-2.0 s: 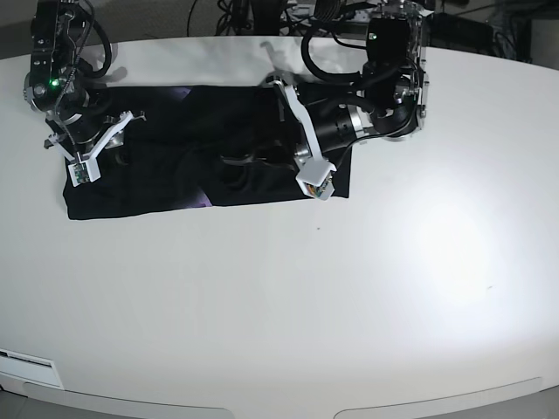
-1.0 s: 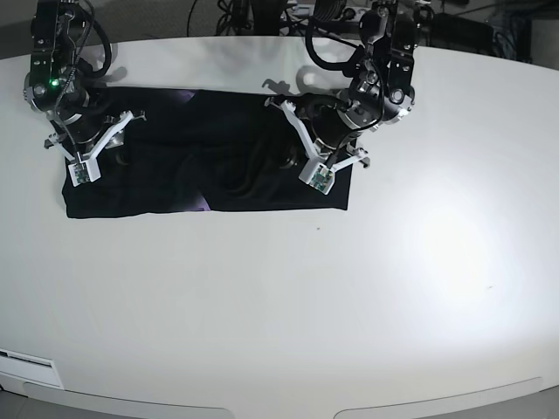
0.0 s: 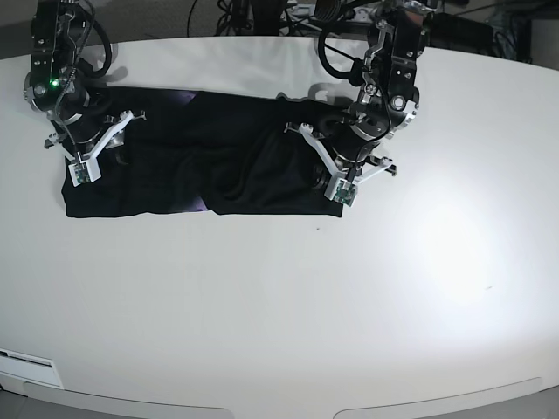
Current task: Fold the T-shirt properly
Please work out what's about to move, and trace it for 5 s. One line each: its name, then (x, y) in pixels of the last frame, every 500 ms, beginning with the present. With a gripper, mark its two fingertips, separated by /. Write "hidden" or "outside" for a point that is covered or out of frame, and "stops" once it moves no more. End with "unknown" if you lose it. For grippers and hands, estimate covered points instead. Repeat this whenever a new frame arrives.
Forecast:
black T-shirt with sun print: (206, 155) (217, 154) (257, 166) (257, 166) (257, 165) (257, 148) (170, 157) (105, 179) (152, 176) (184, 169) (205, 159)
robot's left gripper: (308, 177)/(308, 177) (342, 178)/(342, 178) (373, 179)/(372, 178) (369, 176)/(369, 176) (367, 176)/(367, 175) (360, 170)/(359, 169) (345, 182)/(335, 175) (344, 182)/(334, 175) (343, 177)/(333, 170) stops
robot's right gripper: (139, 145)/(121, 151) (122, 168)/(89, 175) (125, 169)/(98, 169) (154, 175)/(141, 172) (171, 166)/(159, 167) (172, 158)/(170, 159) (87, 183)/(83, 185) (43, 220)/(38, 220) (161, 210)/(156, 210) (192, 183)/(187, 185) (291, 130)/(263, 162)

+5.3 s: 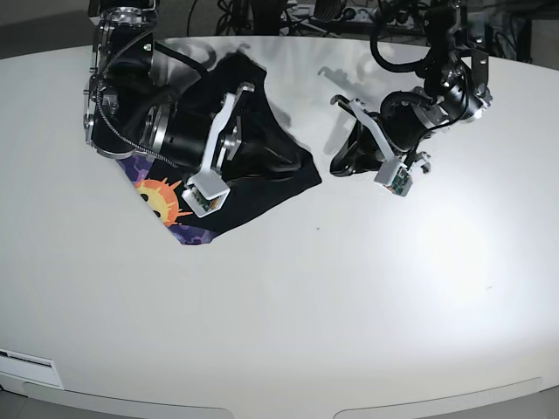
black T-shirt with sun print: (218, 153) (215, 152) (211, 151) (218, 140) (225, 128) (227, 125) (221, 133) (214, 145) (206, 166) (212, 190) (225, 214)
robot's left gripper: (331, 173)/(330, 172) (257, 141)/(257, 140) (249, 143)/(248, 143) (287, 221)/(286, 220) (255, 190)/(255, 190) (259, 97)/(259, 97) (275, 97)/(275, 96) (254, 155)/(254, 154) (244, 203)/(244, 202) (244, 229)/(244, 228) (260, 271)/(260, 270)
robot's right gripper: (298, 160)/(290, 172) (227, 234)/(226, 235) (190, 204)/(190, 205) (175, 155)/(173, 155) (150, 243)/(148, 243) (150, 195)/(148, 196) (145, 166)/(144, 166) (151, 150)/(150, 151) (147, 134)/(145, 135) (110, 138)/(109, 138) (73, 171)/(72, 171)

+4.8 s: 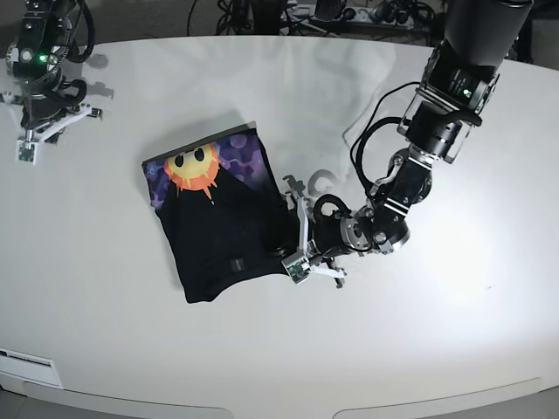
black T-shirt with sun print: (225, 214) (225, 214) (229, 214) (233, 215) (236, 216) stops
robot's left gripper: (266, 250)/(265, 249) (269, 307)/(269, 307) (265, 264)/(265, 264) (284, 269)/(284, 268) (326, 272)/(326, 271) (365, 230)/(365, 230) (372, 119)/(372, 118) (410, 21)/(410, 20) outside outside outside
robot's right gripper: (57, 147)/(56, 147) (118, 173)/(116, 173) (157, 198)/(155, 198) (160, 177)/(159, 177) (186, 170)/(185, 170) (128, 163)/(126, 164) (97, 90)/(96, 90) (111, 13)/(109, 13) outside outside outside

